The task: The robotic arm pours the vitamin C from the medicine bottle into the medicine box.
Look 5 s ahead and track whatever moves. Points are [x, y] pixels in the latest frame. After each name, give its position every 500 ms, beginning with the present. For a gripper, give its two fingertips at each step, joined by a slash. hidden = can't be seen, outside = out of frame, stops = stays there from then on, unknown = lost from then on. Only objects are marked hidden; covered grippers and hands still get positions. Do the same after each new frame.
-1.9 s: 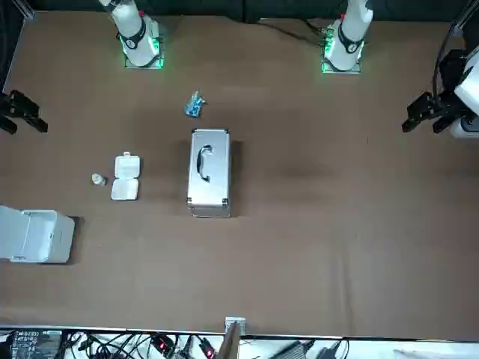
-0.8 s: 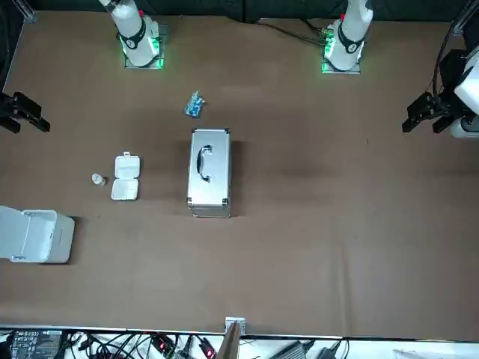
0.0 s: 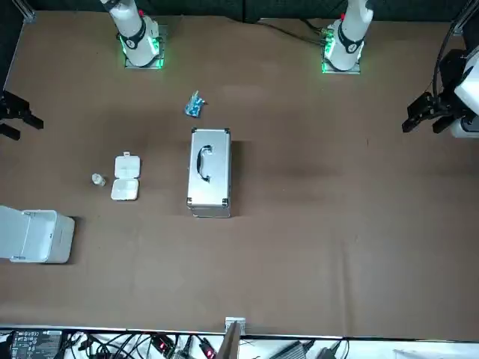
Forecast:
left gripper: [42, 126]/[19, 137] [43, 127]/[25, 144] [49, 136]/[34, 159] [57, 145]/[44, 170] [65, 150]/[55, 176] [74, 156]/[65, 181] [83, 158]/[73, 183] [91, 161]/[80, 184] [98, 164]/[87, 187] [102, 165]/[90, 187] [102, 166]/[91, 189]

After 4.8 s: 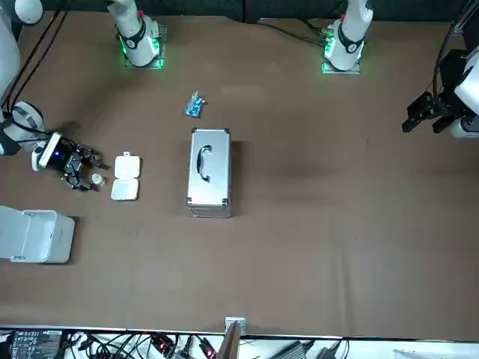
small white medicine bottle: [99, 179] [99, 179] [99, 179] [99, 179] [99, 179] [98, 181] [98, 182] [98, 182] [95, 183] [90, 188] [91, 186]
left gripper: [103, 165]/[91, 188] [102, 168]/[91, 190] [101, 171]/[91, 192] [102, 172]/[94, 192] [104, 174]/[97, 192] [103, 177]/[99, 190] [103, 178]/[100, 189] [103, 178]/[100, 189] [101, 179]/[96, 191] [95, 182]/[91, 195] [97, 181]/[93, 193]

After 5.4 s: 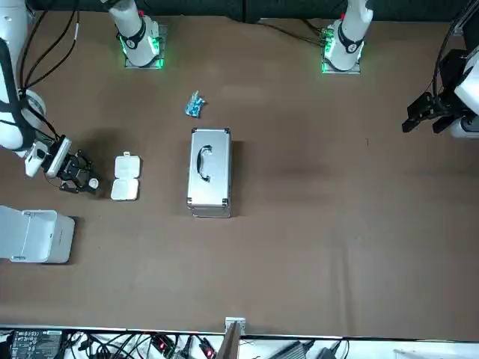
small white medicine bottle: [93, 184] [96, 188] [97, 191] [106, 191] [108, 191] hidden hidden hidden hidden hidden hidden
left gripper: [99, 179]/[95, 191] [102, 184]/[98, 197] [103, 188]/[99, 200] [111, 187]/[107, 200] [113, 186]/[109, 199] [119, 185]/[115, 197] [124, 183]/[119, 196] stops

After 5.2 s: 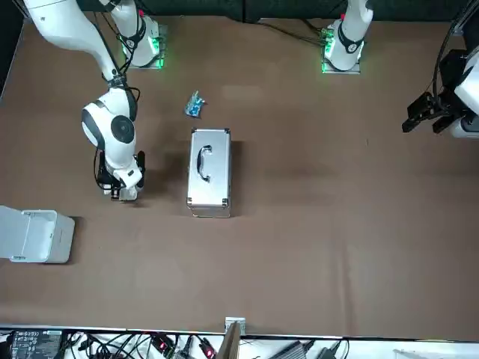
left gripper: [124, 185]/[119, 198] [120, 183]/[116, 196] [117, 181]/[112, 194] [110, 179]/[106, 193] [104, 177]/[100, 191] [100, 175]/[96, 189] [99, 173]/[94, 187] [100, 171]/[94, 184] [103, 171]/[98, 183] [105, 171]/[100, 186] [105, 170]/[96, 189]

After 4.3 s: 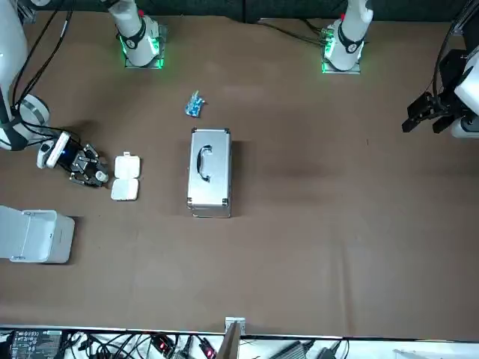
left gripper: [106, 172]/[101, 185] [105, 170]/[97, 188] [103, 167]/[93, 189] [88, 158]/[80, 182] [83, 152]/[72, 176] [85, 147]/[70, 167] [83, 142]/[64, 156] [82, 137]/[59, 145] [68, 124]/[41, 129] [50, 110]/[19, 111] [46, 106]/[14, 104]

